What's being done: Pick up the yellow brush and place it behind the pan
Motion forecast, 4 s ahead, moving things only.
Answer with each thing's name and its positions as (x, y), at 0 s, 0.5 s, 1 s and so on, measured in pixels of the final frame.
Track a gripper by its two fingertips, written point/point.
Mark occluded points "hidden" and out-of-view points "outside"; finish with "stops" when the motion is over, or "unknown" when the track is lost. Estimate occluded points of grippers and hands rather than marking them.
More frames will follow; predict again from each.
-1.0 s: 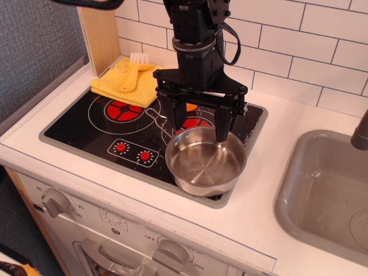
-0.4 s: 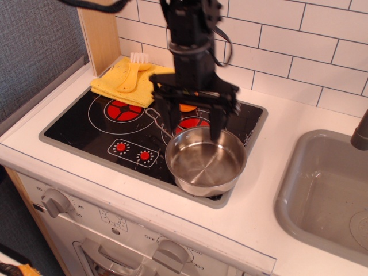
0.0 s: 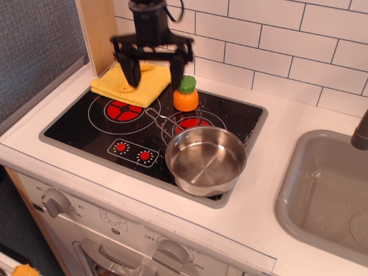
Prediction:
yellow brush: (133, 72) (133, 72) (133, 72) (133, 72) (132, 72) (135, 74) (186, 46) (224, 76) (243, 118)
yellow cloth: (133, 82) (133, 82) (133, 82) (133, 82) (133, 82) (133, 87) stops
black robot gripper: (134, 86)/(176, 88) (128, 69)/(166, 71) (124, 68)/(160, 71) (118, 69)/(154, 71) (122, 79)/(148, 81) (126, 80)/(145, 81) (177, 51)/(195, 53) (214, 79)/(235, 84) (232, 117)/(253, 124)

